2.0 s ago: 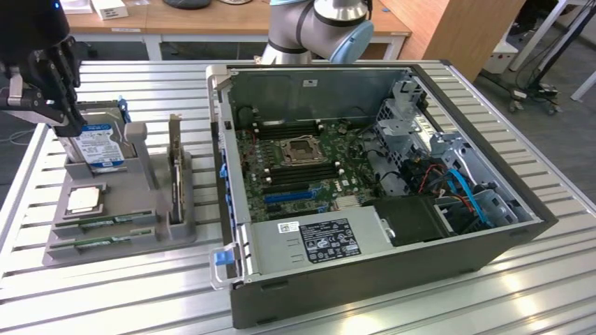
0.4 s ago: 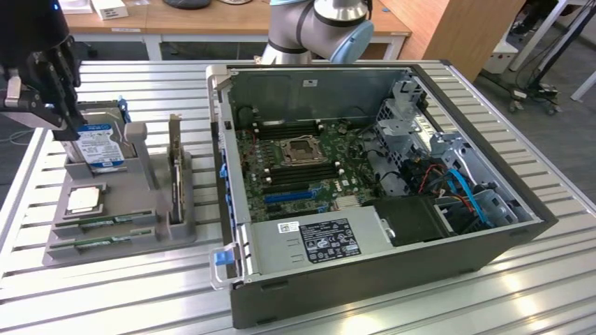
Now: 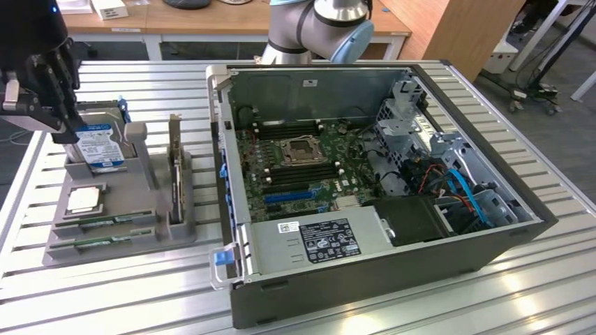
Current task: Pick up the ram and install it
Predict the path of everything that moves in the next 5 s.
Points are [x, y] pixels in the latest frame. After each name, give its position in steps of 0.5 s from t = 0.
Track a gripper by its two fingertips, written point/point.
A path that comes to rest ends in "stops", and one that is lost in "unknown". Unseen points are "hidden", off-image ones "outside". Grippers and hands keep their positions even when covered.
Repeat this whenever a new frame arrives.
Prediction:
gripper: [74, 128]/[69, 141] [73, 131]/[68, 144] [73, 132]/[67, 145] [75, 135]/[69, 148] [75, 137]/[70, 150] [76, 137]/[70, 150] [77, 139]/[71, 152] [78, 142]/[73, 154] [79, 144]/[74, 157] [80, 146]/[75, 159] [81, 148]/[77, 161]

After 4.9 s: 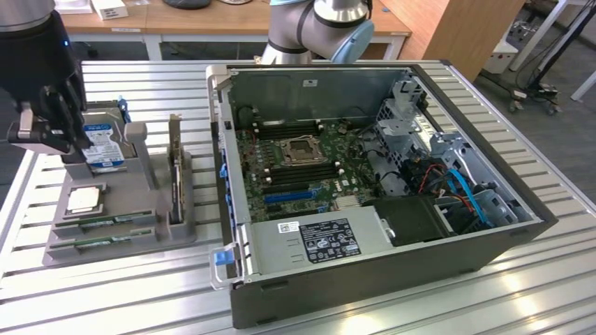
gripper: [81, 148]/[76, 160] [82, 150]/[77, 162] [83, 151]/[78, 164] [84, 154]/[79, 166] [85, 155]/[80, 167] [85, 155]/[80, 168] [84, 160]/[79, 173] [82, 164]/[78, 178] [82, 168]/[76, 182] stops

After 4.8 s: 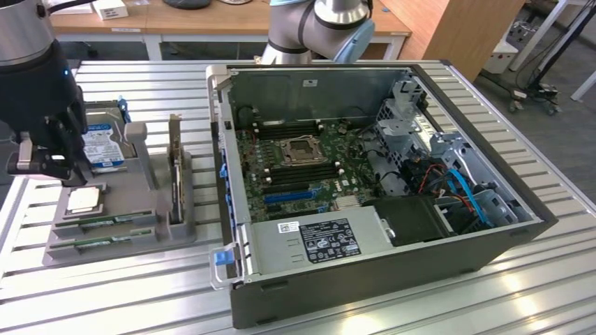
gripper: [82, 170]/[77, 184] [84, 175]/[79, 188] [85, 177]/[80, 190] [85, 177]/[80, 191] [84, 180]/[80, 194] [86, 183]/[81, 197] [86, 184]/[81, 197] [88, 187]/[83, 200] [90, 190]/[85, 203] [92, 193]/[87, 207] [94, 197]/[89, 210]

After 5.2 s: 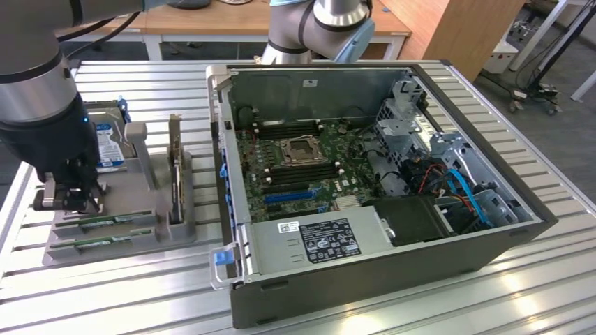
gripper: [94, 198]/[90, 211] [95, 199]/[91, 212] [94, 201]/[90, 215] [94, 204]/[89, 218] [94, 205]/[89, 219] [94, 206]/[90, 220] [96, 208]/[92, 222] stops

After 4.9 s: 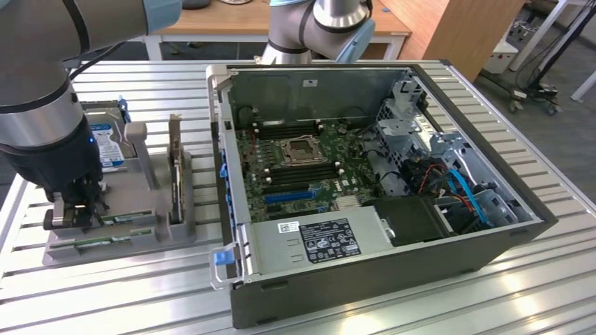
gripper: [97, 212]/[94, 226] [97, 214]/[94, 227] [97, 215]/[94, 228] [98, 216]/[95, 230] [98, 218]/[96, 231] [99, 220]/[98, 233] [100, 221]/[99, 235] stops

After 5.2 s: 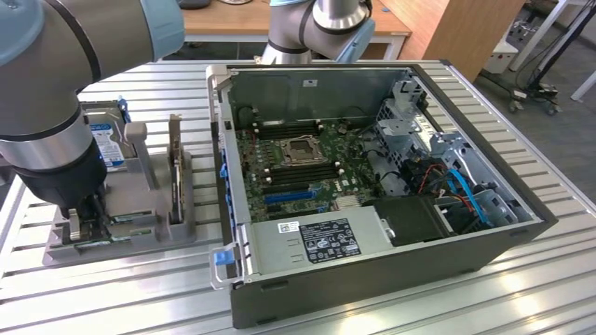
gripper: [102, 225]/[101, 238] [102, 226]/[101, 240] [102, 227]/[101, 240] [103, 229]/[102, 242] [104, 231]/[103, 244] [105, 230]/[104, 243] [105, 230]/[104, 243] [110, 230]/[109, 242] [113, 229]/[112, 242] stops

